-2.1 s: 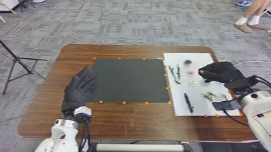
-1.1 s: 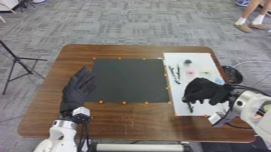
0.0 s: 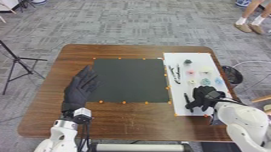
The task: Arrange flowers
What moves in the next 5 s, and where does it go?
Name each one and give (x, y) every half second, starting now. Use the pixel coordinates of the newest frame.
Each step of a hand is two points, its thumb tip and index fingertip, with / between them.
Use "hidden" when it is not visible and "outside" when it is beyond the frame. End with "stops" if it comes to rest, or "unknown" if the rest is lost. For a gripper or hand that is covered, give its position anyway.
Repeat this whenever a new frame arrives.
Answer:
short dark green sprig: (188, 103) (188, 103) (162, 90) (145, 89) (117, 87) (109, 87) (107, 88) (105, 89) (103, 94) stops
left hand: (76, 77)/(89, 65) (75, 77)/(88, 66) (70, 77)/(82, 65) (70, 67)/(83, 54) (74, 51)/(89, 35) (77, 46)/(92, 29) (80, 43)/(94, 26) (82, 41)/(96, 23) (82, 41)/(96, 23) (80, 50)/(93, 33) (77, 60)/(90, 45)
right hand: (186, 106)/(194, 93) (188, 107)/(185, 95) (173, 97)/(174, 87) (147, 91)/(148, 82) (117, 93)/(119, 85) (109, 94)/(111, 85) (107, 94)/(108, 84) (105, 95)/(105, 83) (104, 94)/(104, 81) (132, 82)/(136, 70) (168, 67)/(177, 56)

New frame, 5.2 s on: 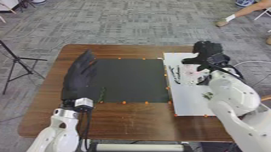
branched leafy green sprig: (216, 101) (216, 101) (216, 101) (207, 97) (186, 86) (164, 75) (142, 79) (130, 88) (127, 88) (124, 87) (125, 87)
left hand: (76, 65)/(89, 49) (73, 69)/(84, 56) (68, 73)/(79, 60) (64, 77)/(75, 65) (62, 79)/(72, 67) (59, 80)/(69, 69) (60, 80)/(70, 68) (66, 78)/(77, 66) (71, 74)/(82, 63) (74, 71)/(85, 59) (72, 72)/(83, 60)
right hand: (182, 62)/(194, 51) (213, 79)/(223, 67) (221, 93)/(230, 80) (211, 98)/(224, 86) (188, 89)/(196, 78) (164, 80)/(169, 70) (140, 83)/(144, 74) (129, 92)/(132, 82) (126, 92)/(129, 82) (122, 90)/(127, 81) (120, 91)/(128, 81)

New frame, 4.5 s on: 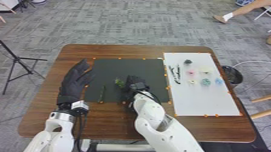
left hand: (74, 71)/(85, 59) (72, 72)/(83, 60) (70, 73)/(81, 62) (69, 75)/(80, 63) (68, 76)/(79, 64) (68, 77)/(79, 65) (67, 78)/(78, 66) stops
right hand: (122, 90)/(127, 81) (120, 91)/(128, 81) (118, 89)/(129, 80) (119, 88)/(130, 78) (119, 89)/(126, 79) (120, 92)/(124, 82) (122, 97)/(123, 86) (123, 98)/(124, 88) (122, 100)/(123, 88) (121, 100)/(120, 86) (120, 99)/(115, 83)

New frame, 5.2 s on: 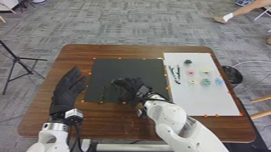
V-shaped dark green sprig: (175, 74) hidden (175, 74) (175, 74) (172, 75) (160, 83) (150, 88) (149, 89) (148, 89) (145, 90) (143, 90)
right hand: (119, 99)/(113, 82) (148, 71)/(163, 59) (168, 74)/(181, 63) (171, 77)/(176, 67) (170, 79)/(171, 71) (158, 87)/(159, 78) (147, 93)/(148, 83) (146, 94)/(147, 84) (145, 95)/(146, 85) (145, 92)/(149, 82) (148, 88)/(154, 78)

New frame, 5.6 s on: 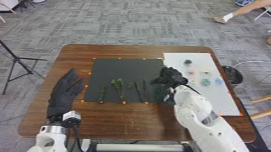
white flower: (192, 82) (192, 82) (193, 81) (195, 80) hidden hidden (191, 79) (191, 76) hidden hidden hidden
right hand: (151, 82)/(161, 73) (184, 74)/(192, 66) (193, 83)/(197, 74) (192, 86)/(195, 75) (190, 86)/(192, 75) (189, 85)/(192, 74) (186, 84)/(190, 72) (185, 81)/(189, 70) (187, 80)/(189, 69) (188, 80)/(189, 69) (182, 80)/(182, 69)

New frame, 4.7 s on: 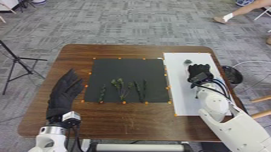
white flower: hidden hidden (129, 60) (109, 74) (90, 89) (91, 94) stops
left hand: (63, 80)/(72, 68) (62, 78)/(72, 66) (61, 54)/(75, 41) (72, 40)/(87, 26) (82, 26)/(98, 11) (83, 25)/(99, 10) (76, 36)/(92, 22) (75, 60)/(88, 47) (77, 70)/(88, 58) (76, 70)/(87, 57) (74, 71)/(86, 58)
right hand: (188, 80)/(189, 70) (179, 80)/(179, 69) (129, 62)/(127, 51) (110, 77)/(107, 66) (91, 91)/(88, 81) (90, 91)/(88, 79) (113, 74)/(113, 61) (172, 65)/(175, 52) (210, 74)/(214, 62) (211, 83)/(213, 71) (207, 87)/(207, 74)

